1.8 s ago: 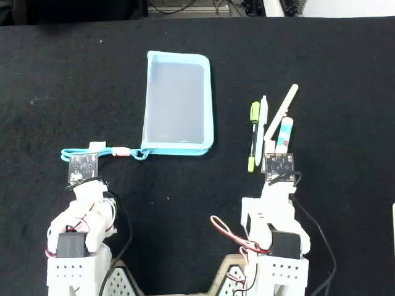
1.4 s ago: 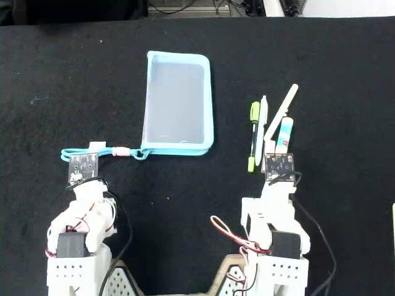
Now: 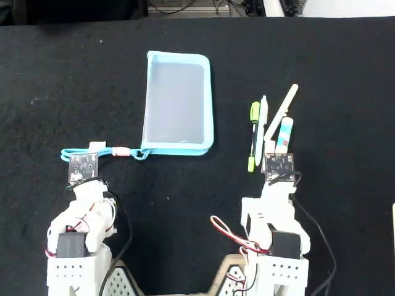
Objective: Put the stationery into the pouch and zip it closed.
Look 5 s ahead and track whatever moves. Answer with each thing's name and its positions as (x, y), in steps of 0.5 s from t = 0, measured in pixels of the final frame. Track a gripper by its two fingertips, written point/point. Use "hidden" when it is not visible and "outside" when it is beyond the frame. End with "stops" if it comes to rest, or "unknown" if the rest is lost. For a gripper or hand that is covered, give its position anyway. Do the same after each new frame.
blue translucent zip pouch: (178, 104) (178, 104) (178, 104) (178, 104) (178, 104) (178, 104) (178, 104) (178, 104) (178, 104) (198, 84) (205, 96)
left gripper: (88, 168)/(94, 168) (58, 163)/(64, 162) (35, 154)/(40, 152) (60, 144)/(66, 144) (61, 145)/(67, 145) (33, 150)/(38, 149) stops
right gripper: (272, 179)/(279, 179) (261, 178)/(281, 174) (257, 178)/(286, 171) (269, 183)/(290, 174) (268, 141)/(282, 138) (184, 147)/(209, 131) (162, 148)/(180, 136) (139, 150)/(151, 141) (117, 152)/(123, 147) (162, 113)/(168, 110) (192, 135)/(199, 131)

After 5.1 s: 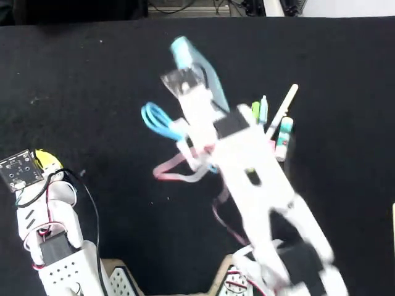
blue translucent zip pouch: (206, 101) (201, 128) (198, 141) (196, 145) (177, 133) (156, 117) (156, 120) (156, 120) (159, 123) stops
green and black pen: (254, 136) (263, 137) stops
light blue pen: (261, 130) (270, 130) stops
white and teal glue stick: (284, 139) (291, 140) stops
pink and white eraser: (268, 157) (280, 157) stops
right gripper: (197, 142)/(204, 138) (237, 167)/(243, 163) (241, 170)/(261, 161) (239, 172)/(262, 162) (218, 173)/(231, 165) (198, 162)/(207, 156) (203, 170)/(212, 164) (212, 174)/(222, 167) (231, 172)/(248, 162) (230, 173)/(249, 162) (216, 177)/(234, 165)

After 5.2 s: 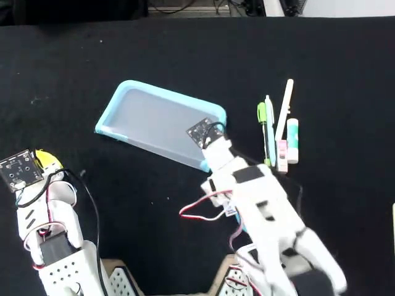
blue translucent zip pouch: (161, 125) (164, 126) (166, 131) (169, 136) (172, 137) (175, 125) (165, 136) (156, 148) (160, 134) (155, 122) (172, 123)
left gripper: (32, 150)/(38, 150) (32, 150)/(38, 150) (32, 150)/(38, 150) (32, 150)/(38, 150) (35, 150)/(40, 149) (48, 146)/(53, 144) (61, 133)/(65, 132) (73, 121)/(78, 120) (109, 129)/(112, 129) (136, 134)/(139, 136) (136, 134)/(139, 136)
right gripper: (215, 178)/(233, 165) (227, 181)/(243, 174) (227, 186)/(240, 179) (227, 190)/(237, 184) (229, 186)/(236, 181) (240, 146)/(247, 141) (199, 150)/(206, 142) (158, 154)/(165, 144) (165, 127)/(169, 115) (156, 113)/(167, 93) (188, 126)/(197, 105)

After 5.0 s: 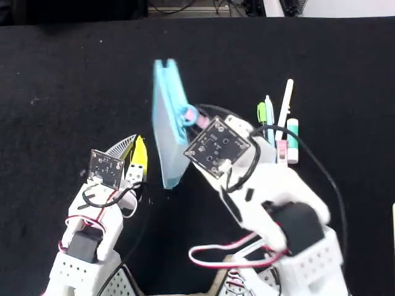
blue translucent zip pouch: (172, 123) (175, 123) (145, 127) (156, 133) (147, 127) (145, 122) (149, 116) (153, 112) (157, 118) (159, 123) (158, 123)
left gripper: (136, 134)/(139, 136) (136, 137)/(140, 138) (130, 136)/(134, 137) (98, 130)/(102, 131) (91, 127)/(108, 128) (98, 121)/(122, 123) (115, 112)/(143, 119) (119, 104)/(150, 111) (100, 107)/(133, 112) (117, 112)/(152, 122) (123, 104)/(158, 114)
right gripper: (188, 126)/(197, 105) (187, 125)/(196, 104) (145, 138)/(152, 116) (167, 155)/(173, 133) (155, 129)/(161, 107) (154, 112)/(161, 91) (160, 102)/(168, 82) (166, 95)/(174, 74) (167, 98)/(176, 78) (169, 101)/(178, 82) (169, 101)/(178, 82)

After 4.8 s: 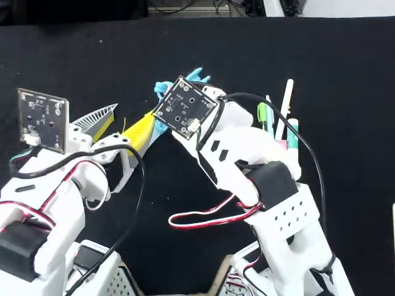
blue translucent zip pouch: (159, 123) (157, 122) (162, 120) (169, 138) (168, 138) (168, 138) (165, 136) (169, 137) (173, 138) stops
left gripper: (118, 104)/(154, 111) (131, 105)/(165, 119) (117, 116)/(122, 118) (115, 120)/(146, 124) (119, 115)/(153, 121) (150, 124)/(183, 137) (142, 121)/(173, 131) (138, 125)/(154, 131) (135, 124)/(142, 128) (134, 119)/(144, 124) (139, 121)/(147, 127)
right gripper: (169, 101)/(178, 82) (169, 101)/(178, 82) (172, 102)/(181, 82) (180, 122)/(189, 102) (180, 122)/(189, 102) (180, 122)/(189, 102) (180, 123)/(189, 102) (196, 113)/(206, 95) (209, 113)/(221, 97) (213, 123)/(225, 108) (209, 126)/(222, 112)

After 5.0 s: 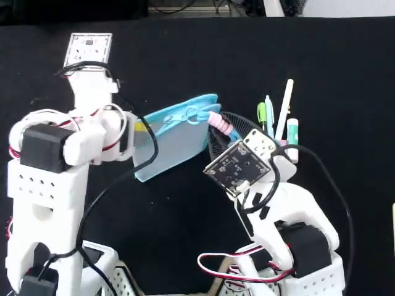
blue translucent zip pouch: (173, 136) (168, 135) (163, 133) (158, 131) (155, 131) (151, 131) (148, 131) (145, 131) (143, 132) (143, 133) (146, 140)
left gripper: (139, 121)/(147, 127) (133, 121)/(139, 127) (126, 121)/(132, 126) (120, 121)/(125, 126) (116, 121)/(122, 125) (113, 121)/(118, 124) (110, 120)/(115, 124) (108, 122)/(113, 125) (106, 123)/(111, 127) (105, 124)/(111, 128) (109, 128)/(114, 132)
right gripper: (209, 126)/(222, 112) (209, 125)/(221, 112) (208, 125)/(221, 111) (210, 126)/(223, 113) (219, 134)/(231, 121) (228, 141)/(240, 129) (234, 147)/(249, 134) (231, 144)/(265, 126) (255, 134)/(289, 123) (278, 131)/(306, 129) (284, 135)/(308, 135)

